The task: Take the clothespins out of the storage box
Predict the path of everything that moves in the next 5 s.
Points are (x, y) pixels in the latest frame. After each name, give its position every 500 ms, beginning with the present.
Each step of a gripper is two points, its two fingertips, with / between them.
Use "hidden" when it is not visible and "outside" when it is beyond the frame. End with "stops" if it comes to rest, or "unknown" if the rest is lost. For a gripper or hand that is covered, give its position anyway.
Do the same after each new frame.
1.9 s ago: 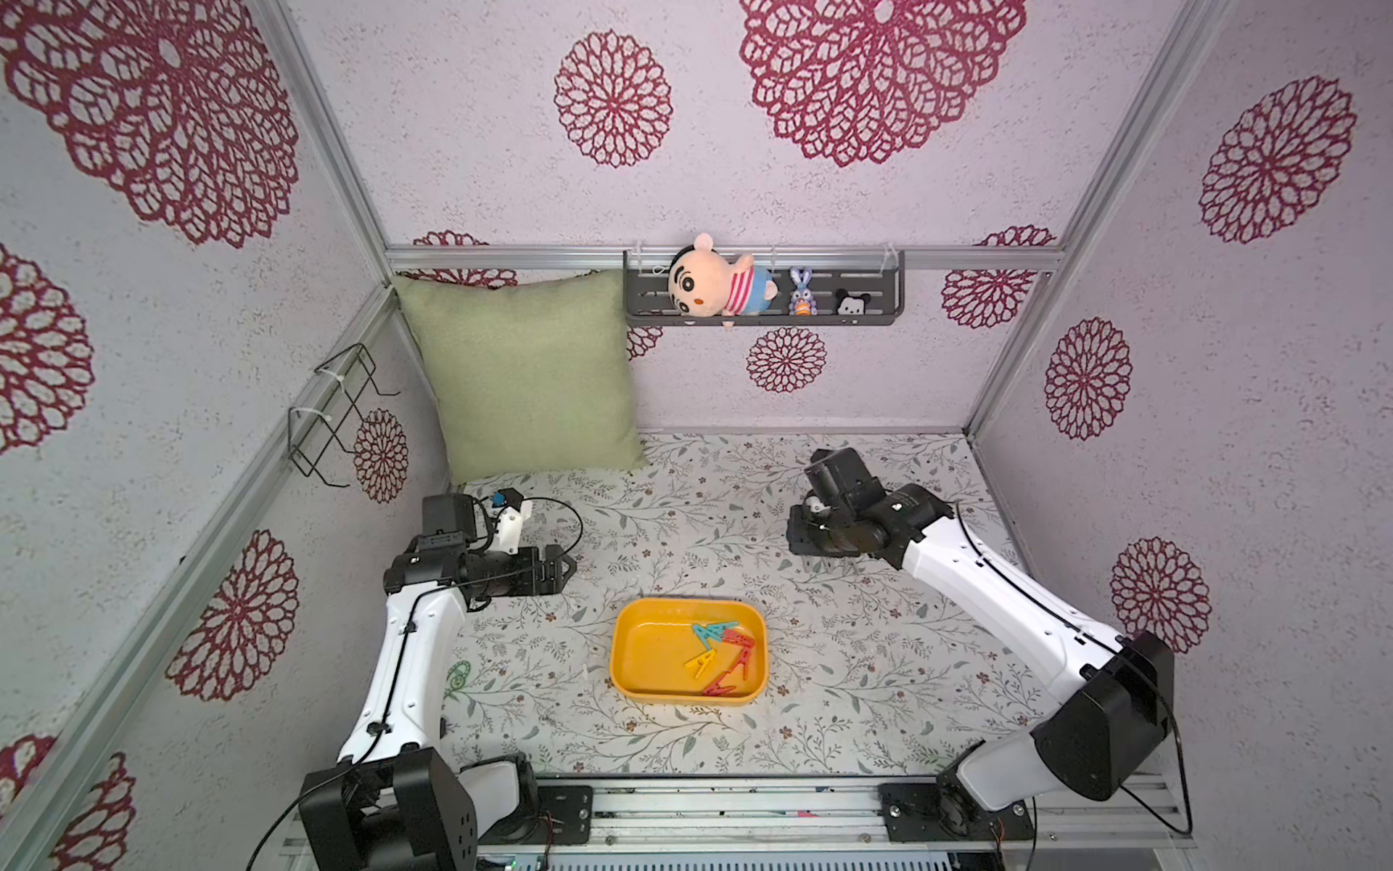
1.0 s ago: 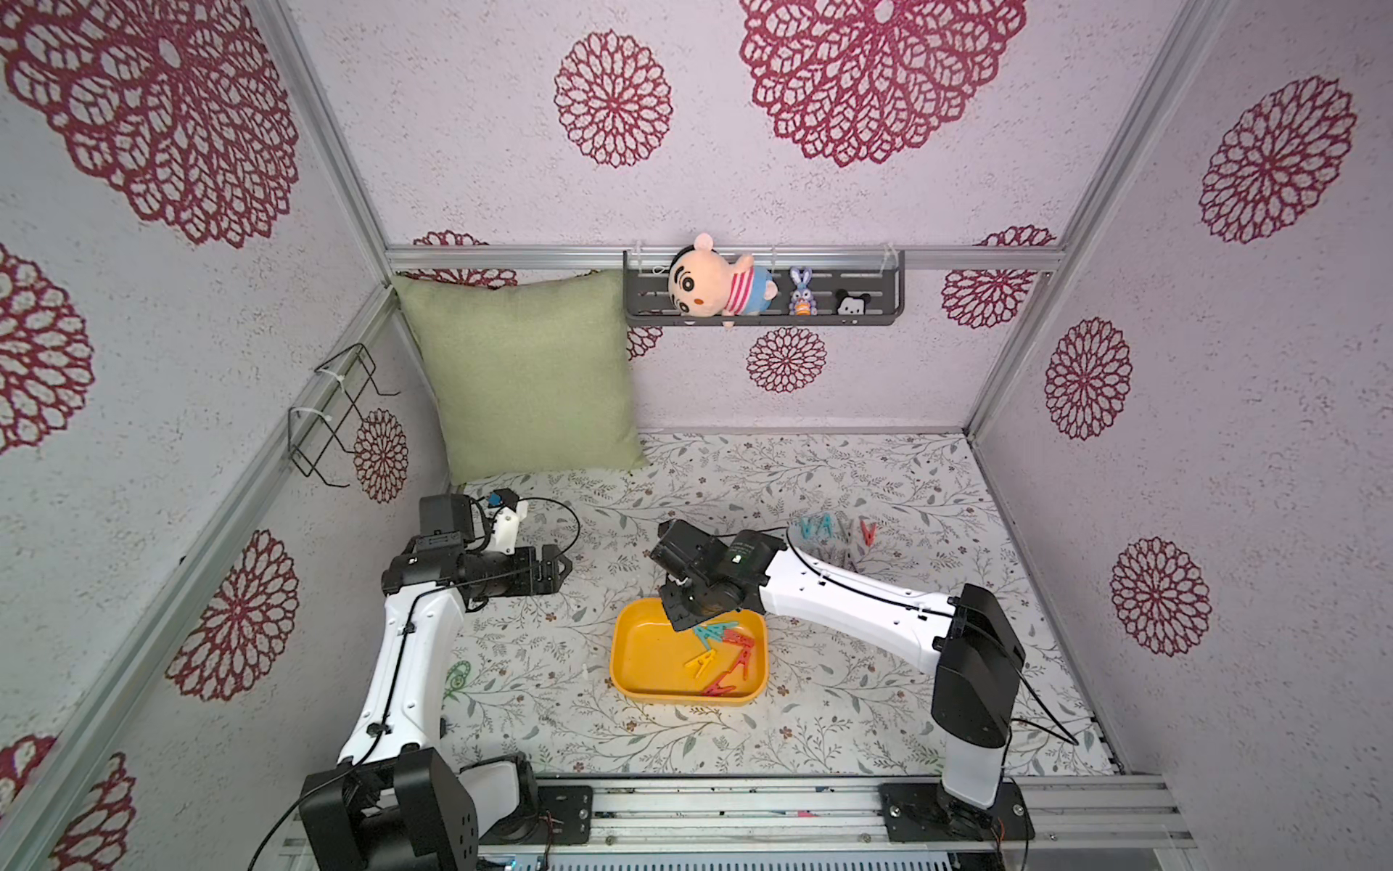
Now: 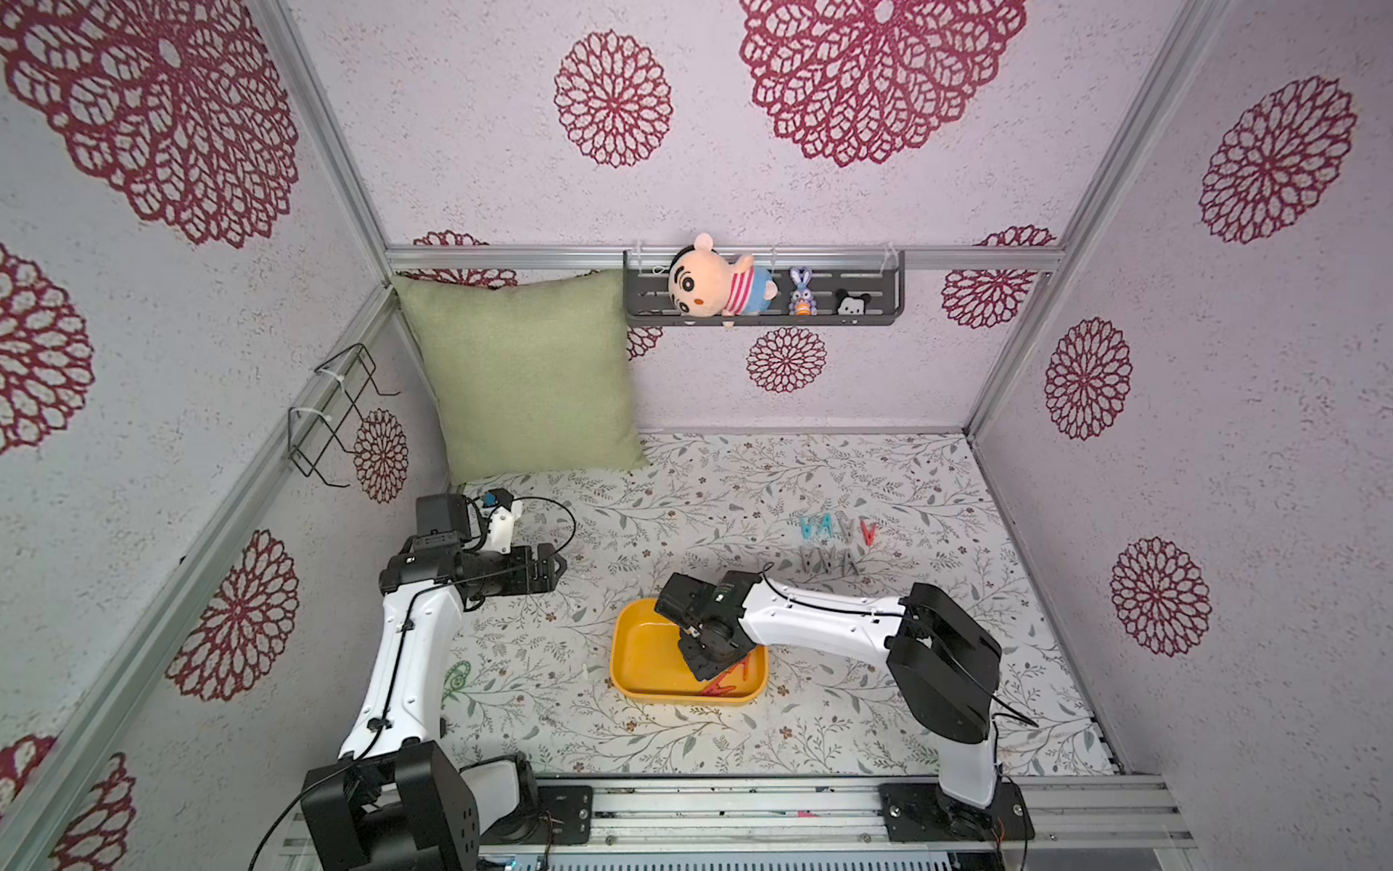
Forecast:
robot's right gripper: (703, 665)/(717, 658) (679, 658)/(692, 650) (664, 646)/(676, 637) (650, 664)/(674, 662) (675, 668)/(695, 677) (666, 643)/(683, 654) stops

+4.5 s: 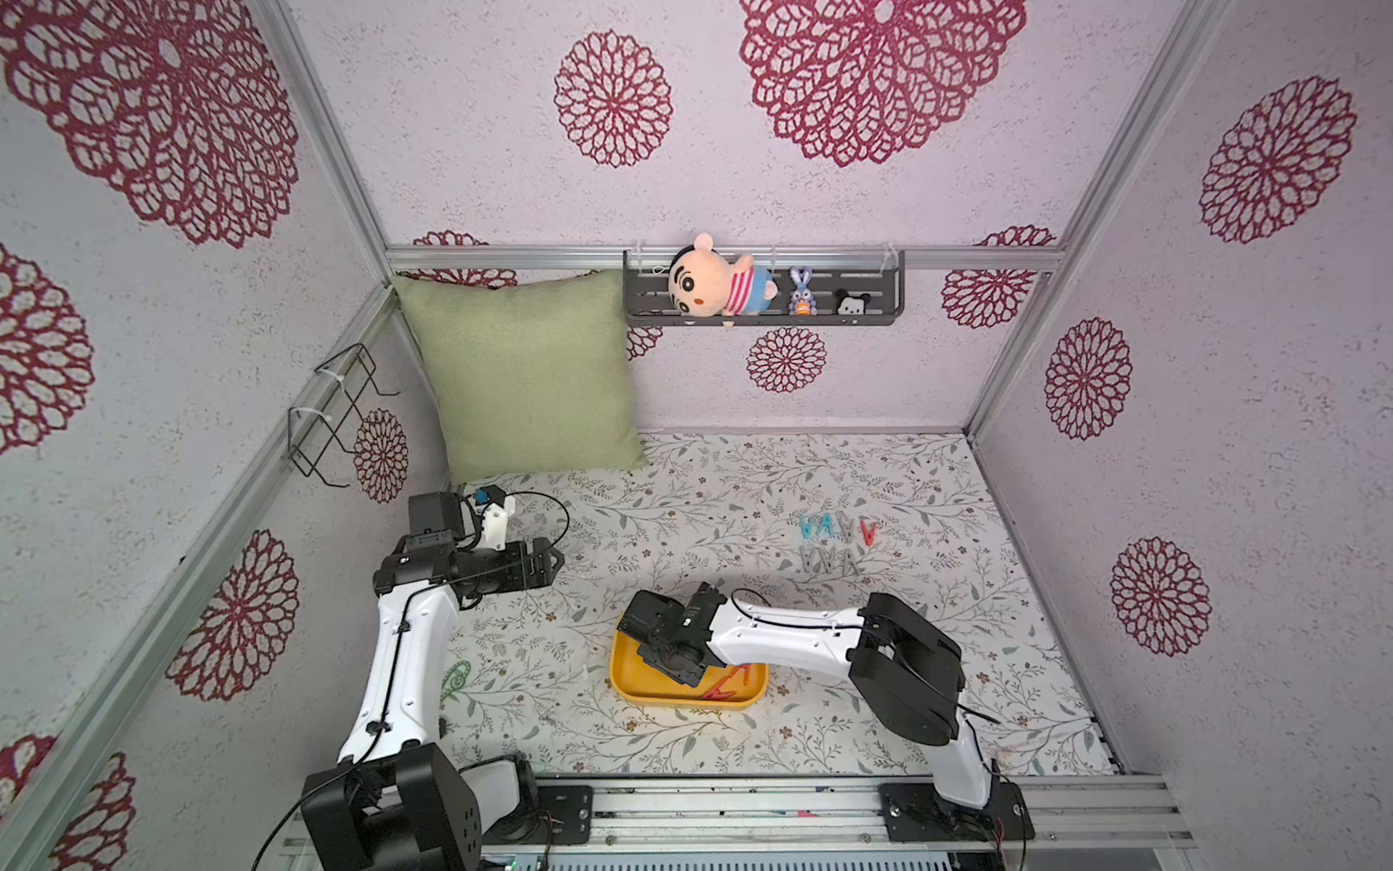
robot's right gripper: (660, 652)/(673, 661) (659, 645)/(672, 655) (659, 650)/(671, 659) (668, 655)/(669, 655) (669, 646)/(670, 646) (670, 636)/(671, 636) (731, 598)/(732, 598) (848, 565)/(849, 565) (875, 582)/(876, 581) (892, 581)/(893, 581) (887, 576)/(888, 576)

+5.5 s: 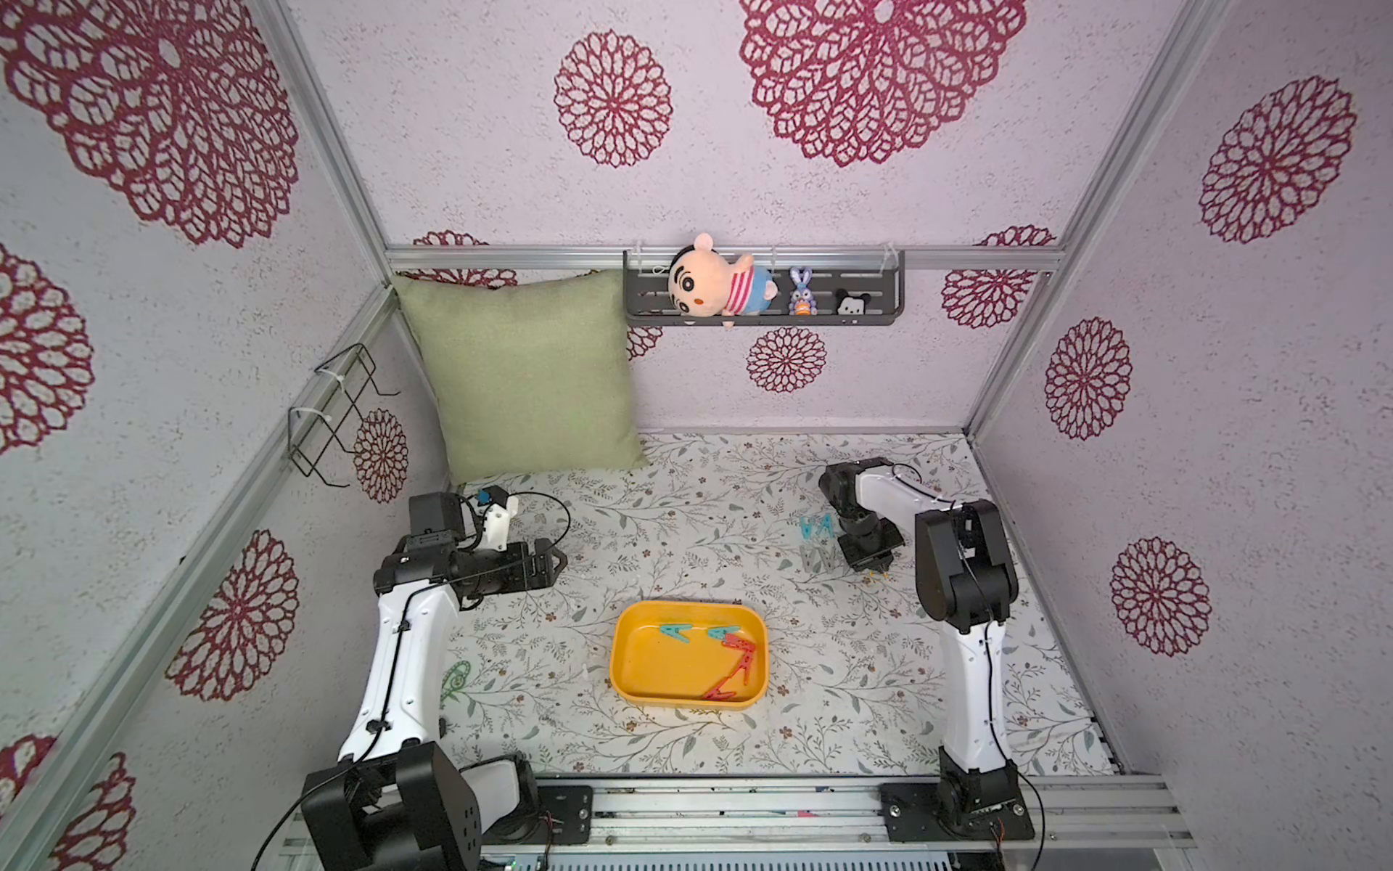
robot's right gripper: (883, 570)/(883, 569) (876, 567)/(883, 564) (872, 552)/(882, 548) (767, 525)/(781, 521) (666, 652)/(678, 644) (672, 646)/(683, 639) (671, 644)/(683, 636) (671, 645)/(683, 637) (668, 651)/(679, 643) (675, 648)/(686, 640) (671, 650)/(690, 636)

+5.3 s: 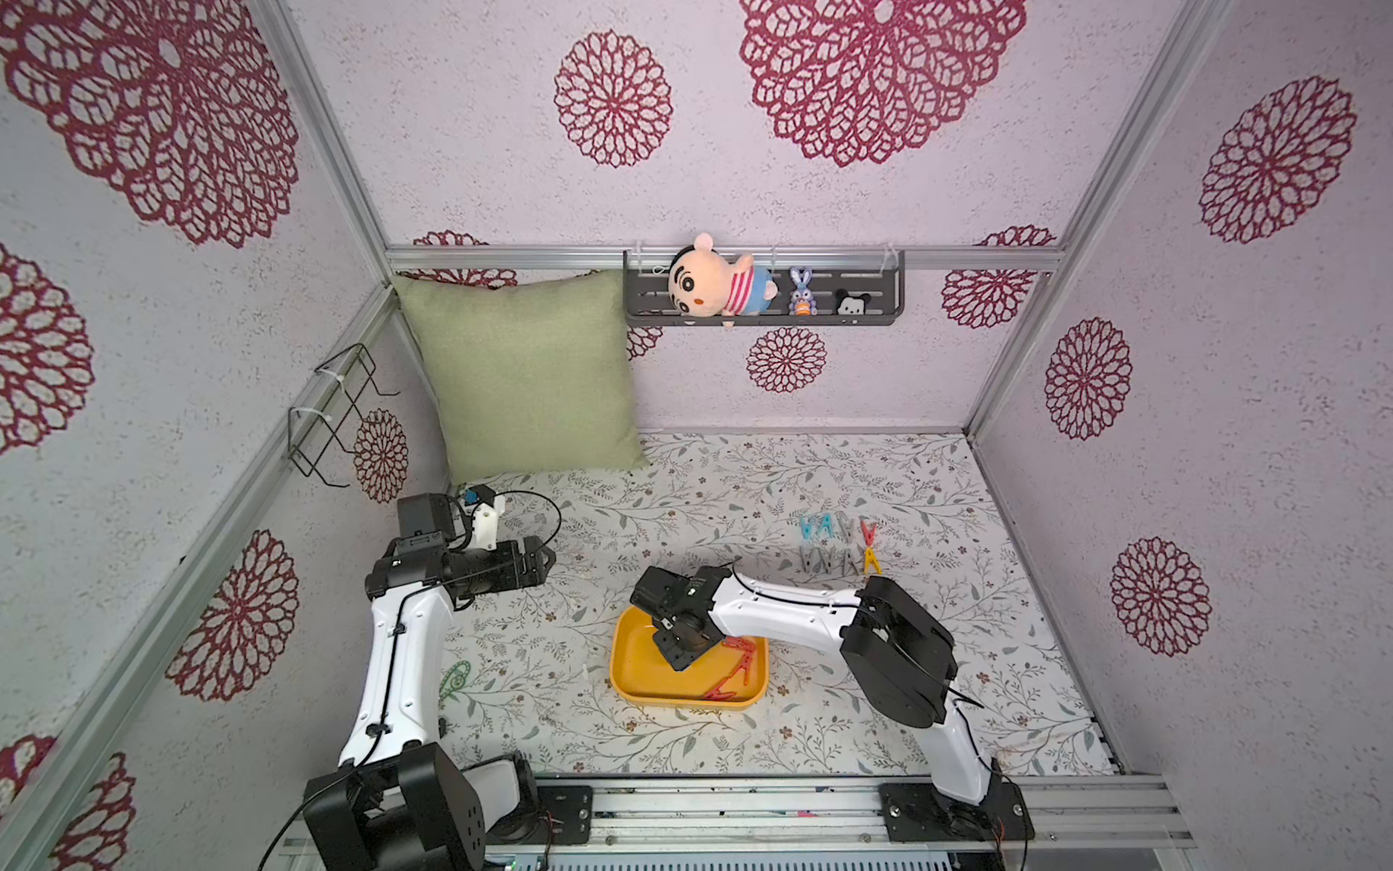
teal clothespin: hidden hidden hidden (655, 610) hidden hidden hidden hidden hidden (810, 597) hidden
robot's right gripper: (676, 654)/(694, 641) (674, 654)/(690, 643) (678, 649)/(679, 649) (668, 648)/(669, 647) (726, 589)/(727, 589) (788, 603)/(789, 603) (807, 608)/(808, 608) (803, 609)/(803, 609) (797, 607)/(809, 612) (794, 582)/(813, 589) (717, 580)/(740, 578)

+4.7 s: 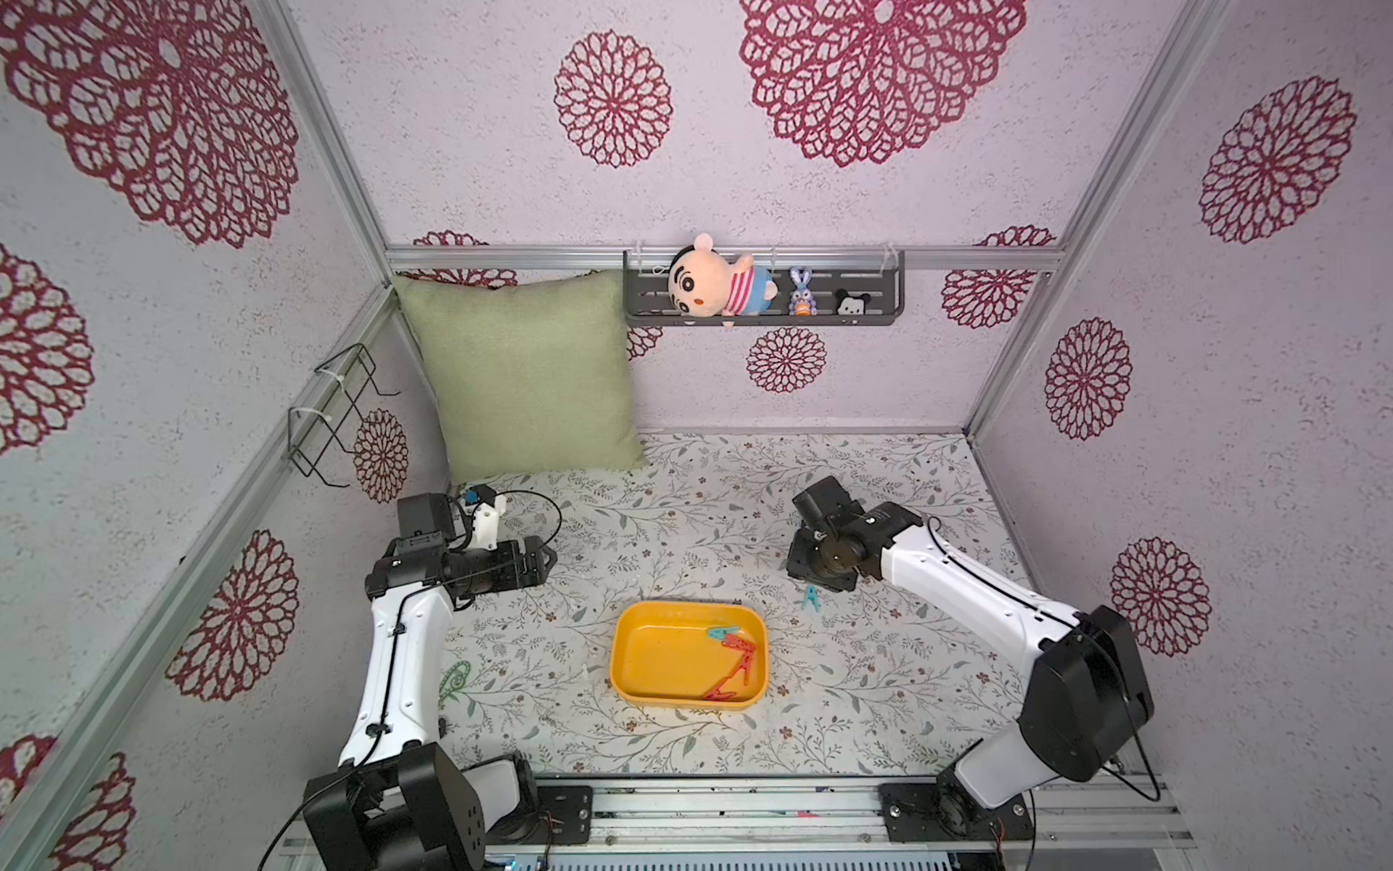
robot's right gripper: (791, 568)/(812, 575) (684, 607)/(707, 599) (698, 647)/(729, 627) (709, 658)/(740, 638) (711, 666)/(741, 645) (689, 683)/(719, 663) (683, 653)/(709, 637) (691, 654)/(709, 646) (695, 661)/(714, 654) (693, 661)/(710, 655) (697, 657)/(698, 656)

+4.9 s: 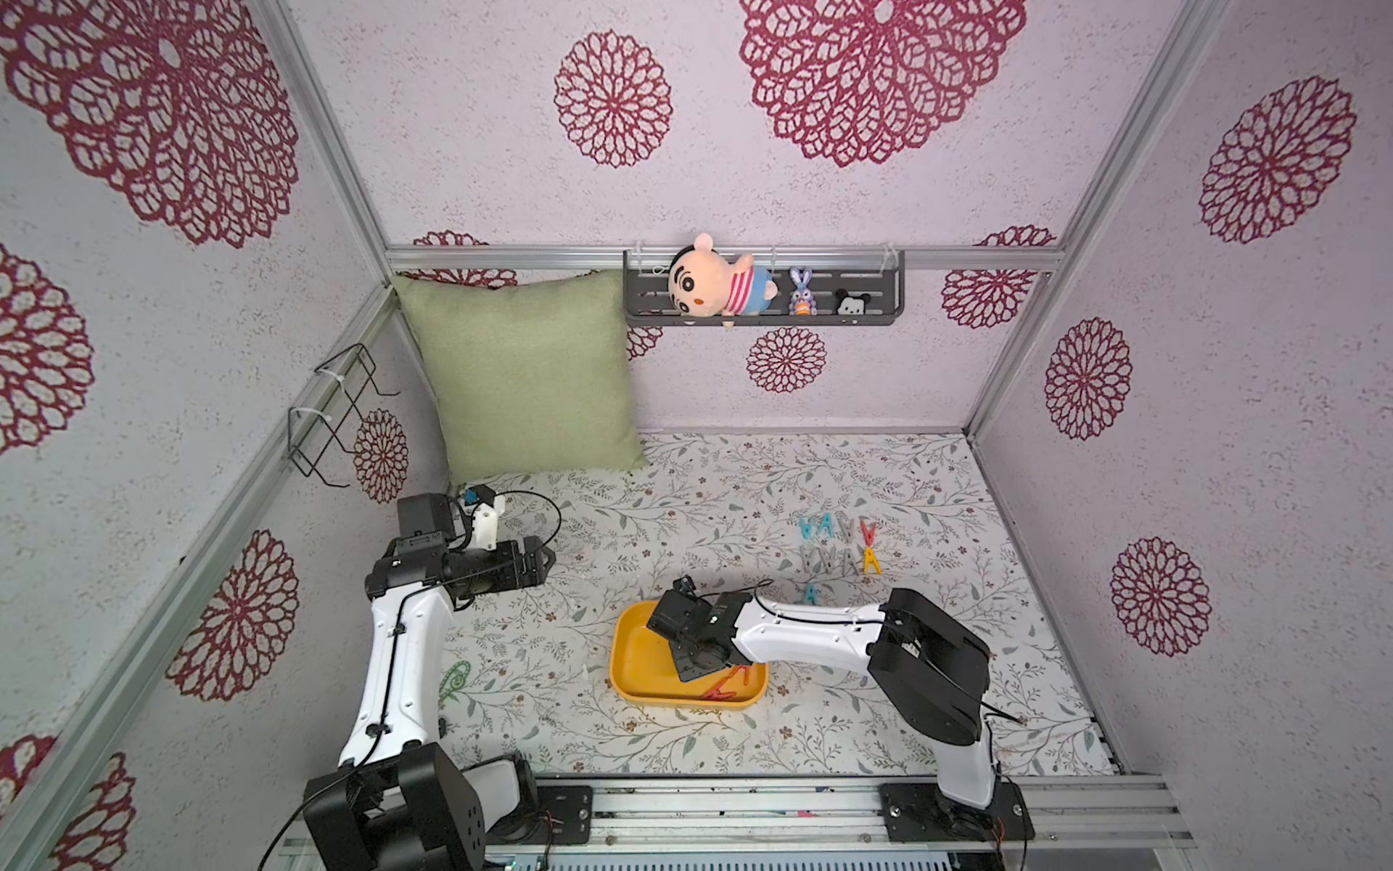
teal clothespin: hidden hidden hidden (699, 579) hidden hidden hidden hidden hidden (834, 597) (834, 597)
robot's left gripper: (501, 567)/(553, 557) (502, 567)/(553, 557) (503, 567)/(554, 557) (503, 566)/(554, 557) (503, 566)/(554, 556) (503, 566)/(554, 556) (503, 566)/(554, 556) (503, 566)/(554, 556) (503, 566)/(554, 557) (496, 575)/(545, 563) (458, 592)/(505, 570)
robot's right gripper: (698, 656)/(699, 656) (689, 662)/(690, 661) (669, 651)/(670, 651) (728, 575)/(729, 575) (834, 599)/(835, 599) (832, 612)/(833, 612) (825, 607)/(826, 607) (822, 605)/(826, 606) (819, 598)/(836, 602) (815, 572)/(844, 579) (805, 577)/(834, 582)

